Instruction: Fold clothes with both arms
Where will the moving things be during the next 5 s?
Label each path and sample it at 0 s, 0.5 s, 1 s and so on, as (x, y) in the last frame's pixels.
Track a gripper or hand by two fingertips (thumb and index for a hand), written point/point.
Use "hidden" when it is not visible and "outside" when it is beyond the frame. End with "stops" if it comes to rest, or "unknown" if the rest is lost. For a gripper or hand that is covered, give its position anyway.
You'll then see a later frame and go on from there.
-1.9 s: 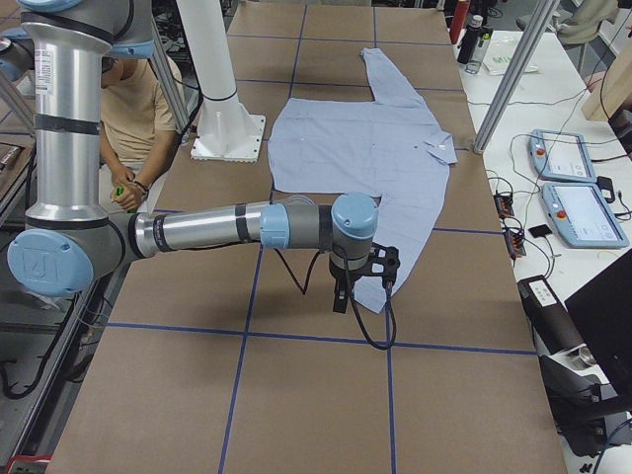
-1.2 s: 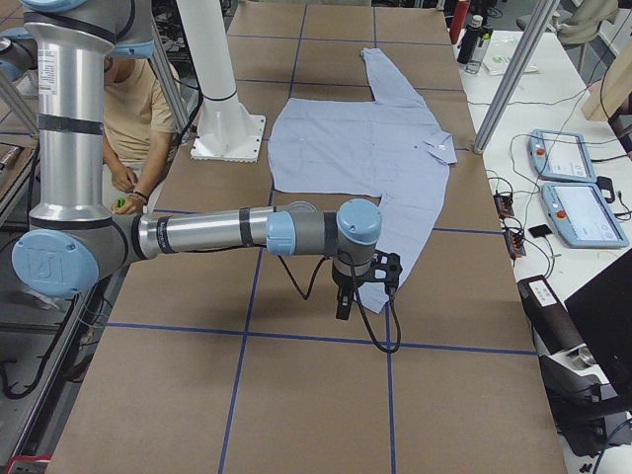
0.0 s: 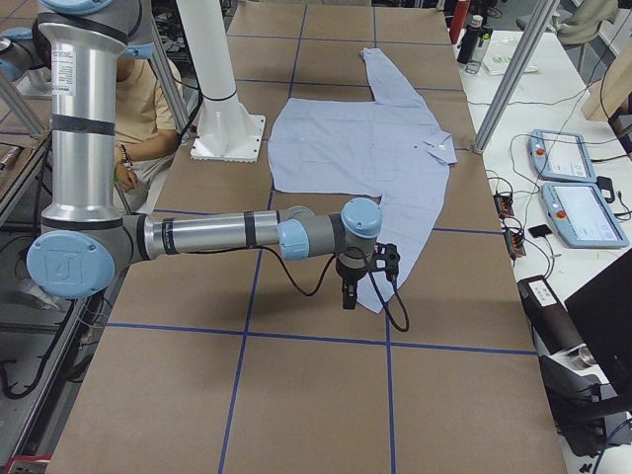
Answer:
light blue shirt: (367, 160) (367, 160) (367, 160) (367, 160) (367, 159) (367, 158) (367, 156) (366, 150) (365, 147) stops
green-handled reacher tool: (121, 196) hidden hidden hidden hidden hidden (80, 187) (117, 204) stops
hand on the left: (133, 180)/(128, 190) outside outside outside outside outside (82, 186)/(84, 198) (141, 230)/(141, 240) (143, 227)/(144, 237) (145, 223)/(146, 234) (146, 222)/(147, 233)
hand on the right: outside outside outside outside outside outside (76, 168)/(70, 177) (103, 176)/(98, 183) outside outside outside
robot's right gripper: (351, 276)/(351, 306) (370, 281)/(364, 309) (364, 280)/(354, 305) (362, 281)/(351, 304) (360, 288)/(354, 298) (363, 279)/(363, 279) (385, 234)/(385, 235) (393, 163)/(393, 163) (398, 124)/(398, 124) (398, 110)/(398, 111) (397, 106)/(397, 106)

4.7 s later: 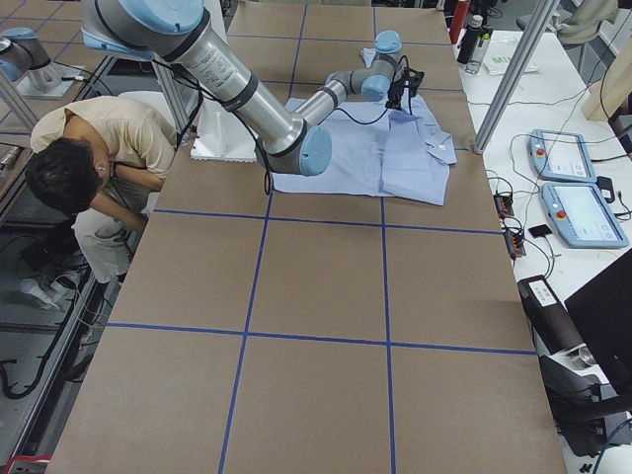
robot's left gripper: outside outside outside outside/(344, 1) outside/(348, 2) (366, 14)/(362, 19) (370, 29)/(370, 34) (367, 39)/(369, 42) (367, 47)/(370, 50) (365, 50)/(368, 52) (364, 51)/(366, 54)
robot's right gripper: (398, 108)/(398, 109) (396, 105)/(396, 105) (396, 104)/(396, 104) (397, 91)/(391, 105) (397, 91)/(387, 110) (395, 111)/(385, 130) (400, 125)/(388, 145) (401, 129)/(389, 150) (396, 129)/(384, 151) stops

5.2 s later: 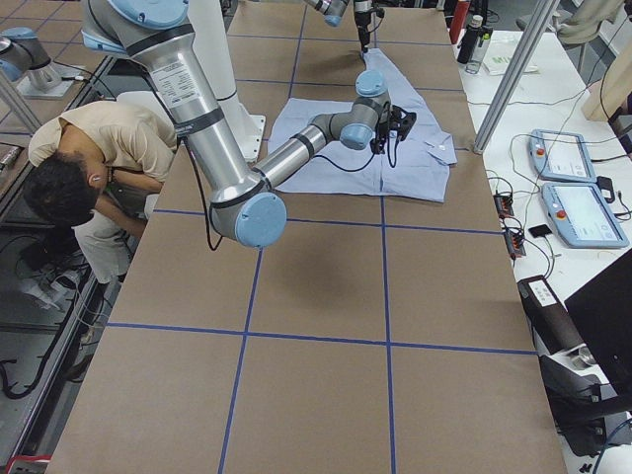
robot's left gripper: (363, 52)/(365, 54) (366, 54)/(366, 54) (381, 57)/(381, 57) (391, 77)/(391, 77) (391, 101)/(391, 101) (392, 118)/(392, 118) (383, 131)/(383, 131) (381, 134)/(388, 133) (379, 133)/(388, 131) (368, 116)/(374, 116) (355, 89)/(357, 90)
robot's right gripper: (396, 131)/(383, 152) (395, 131)/(383, 153) (397, 129)/(384, 151) (401, 132)/(388, 154) (412, 142)/(398, 165) (417, 149)/(402, 172) (418, 152)/(404, 175) (418, 154)/(404, 177) (417, 153)/(403, 176) (396, 155)/(381, 177) (347, 161)/(331, 179)

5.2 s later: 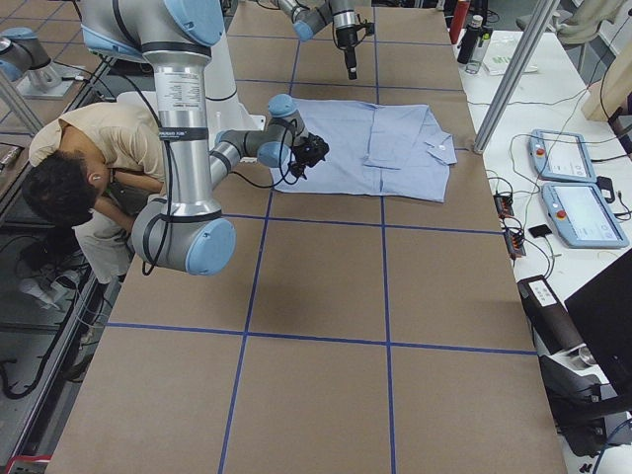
robot's left gripper: (353, 82)/(354, 82) (351, 75)/(352, 74) (351, 74)/(352, 73) (351, 74)/(353, 73) (351, 74)/(353, 74) (348, 72)/(351, 72) (326, 73)/(329, 75) (307, 82)/(311, 87) (294, 92)/(299, 98) (289, 97)/(292, 102) (288, 98)/(291, 103)
robot's right gripper: (326, 161)/(309, 178) (299, 166)/(281, 180) (291, 176)/(274, 187) (286, 182)/(269, 193) (280, 186)/(272, 191) (277, 183)/(276, 183) stops

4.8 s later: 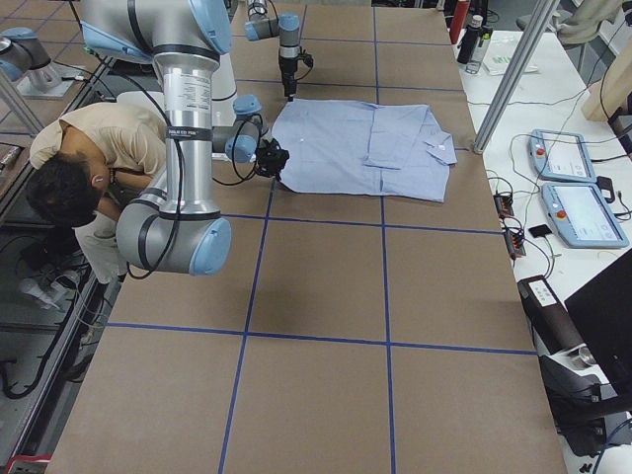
light blue shirt: (359, 149) (359, 149) (359, 149) (360, 149) (362, 148) (365, 148) (369, 147) (378, 147) (388, 147) (391, 147) (395, 147)
green-handled reacher tool: (120, 202) (120, 202) (120, 202) (120, 202) (118, 198) (116, 195) (116, 191) (121, 185) (126, 180) stops
hand on the right: outside outside outside outside outside outside (83, 151)/(78, 160) (91, 148)/(86, 158) (99, 145)/(94, 155) stops
robot's left gripper: (288, 98)/(291, 103) (288, 99)/(291, 103) (290, 99)/(293, 103) (292, 100)/(293, 102) (294, 98)/(294, 98) (292, 87)/(292, 87) (312, 73)/(312, 73) (335, 66)/(335, 66) (351, 63)/(351, 63) (358, 61)/(358, 61) (374, 64)/(374, 64)
robot's right gripper: (279, 180)/(279, 180) (279, 180)/(279, 181) (280, 181)/(279, 181) (279, 181)/(279, 182) (279, 182)/(279, 182) (287, 174)/(287, 174) (309, 161)/(309, 161) (333, 155)/(333, 156) (357, 153)/(356, 153) (369, 154)/(369, 154) (383, 156)/(383, 157)

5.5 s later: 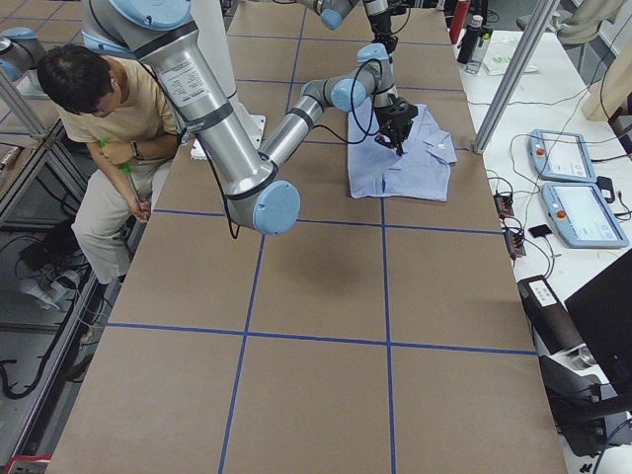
robot's left gripper: (390, 65)/(390, 65) (411, 72)/(411, 72) (421, 80)/(421, 80) (426, 86)/(426, 86) (427, 86)/(431, 86) (428, 78)/(434, 78) (417, 73)/(423, 73) stops
robot's right gripper: (401, 155)/(401, 155) (424, 160)/(424, 160) (438, 171)/(437, 171) (436, 183)/(435, 183) (439, 181)/(434, 185) (443, 168)/(429, 179) (401, 175)/(385, 187) (375, 187)/(359, 197) (373, 189)/(358, 199) (368, 194)/(366, 196) (365, 183)/(365, 183)

